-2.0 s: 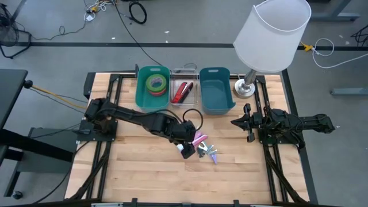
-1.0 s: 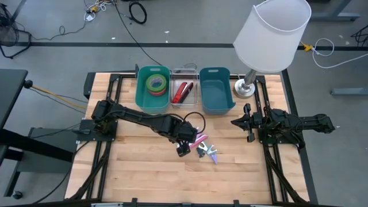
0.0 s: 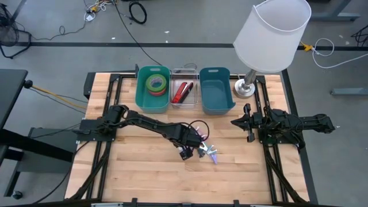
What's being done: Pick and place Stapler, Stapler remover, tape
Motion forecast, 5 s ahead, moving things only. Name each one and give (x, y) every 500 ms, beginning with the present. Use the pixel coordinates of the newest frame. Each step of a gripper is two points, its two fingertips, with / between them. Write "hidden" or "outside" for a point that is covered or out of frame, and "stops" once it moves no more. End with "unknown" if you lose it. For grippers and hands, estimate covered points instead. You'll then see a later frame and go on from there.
pink and white stapler: (193, 141) (193, 141) (193, 141) (193, 141) (194, 141) (193, 141) (193, 141) hidden hidden hidden (184, 84)
robot's left gripper: (180, 138)/(186, 151) (181, 139)/(187, 152) (181, 141)/(187, 153) (181, 144)/(186, 152) (182, 144)/(186, 151) (182, 142)/(186, 149) (183, 139)/(188, 147) (185, 123)/(190, 131) (183, 107)/(188, 114) (178, 94)/(185, 99) (175, 85)/(182, 89)

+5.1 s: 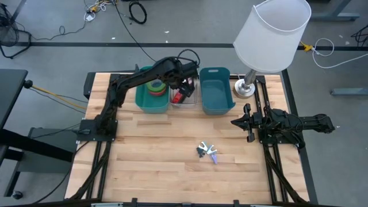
robot's left gripper: (175, 84)/(182, 89) (177, 92)/(183, 96) (177, 95)/(184, 99) (176, 95)/(185, 100) (177, 96)/(184, 101) (182, 113)/(185, 118) (183, 119)/(184, 121) (183, 118)/(183, 118) (182, 122)/(182, 122) (173, 123)/(173, 123) (166, 128)/(166, 128)

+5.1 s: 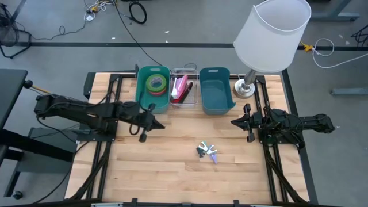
robot's left gripper: (165, 128)/(165, 128) (159, 126)/(159, 126) (153, 127)/(153, 127) (149, 128)/(149, 128) (147, 128)/(147, 128) (145, 129)/(145, 129) (143, 127)/(143, 127) stops

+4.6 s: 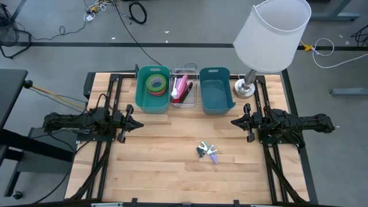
robot's right gripper: (231, 122)/(231, 122) (231, 122)/(231, 122) (237, 115)/(237, 115) (246, 105)/(246, 105) (248, 94)/(248, 94) (249, 86)/(249, 86) (229, 106)/(229, 106) (216, 115)/(216, 115) (215, 119)/(215, 119) (218, 128)/(218, 128) (218, 141)/(218, 141)

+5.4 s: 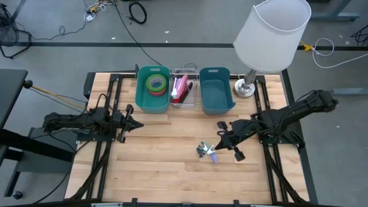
robot's right gripper: (216, 150)/(216, 150) (218, 158)/(218, 158) (219, 163)/(219, 162) (221, 165)/(221, 165) (221, 166)/(221, 165) (219, 165)/(219, 164) (218, 159)/(219, 157) (218, 159)/(222, 155) (213, 159)/(219, 155) stops

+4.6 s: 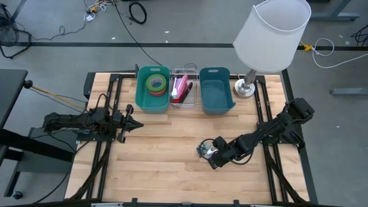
robot's right gripper: (212, 160)/(218, 155) (211, 158)/(217, 154) (209, 161)/(215, 157) (210, 161)/(214, 157) (211, 160)/(213, 158) (210, 161)/(211, 160) (200, 156)/(202, 154) (198, 132)/(199, 131) (200, 112)/(202, 111) (209, 94)/(210, 93) (213, 91)/(215, 90)

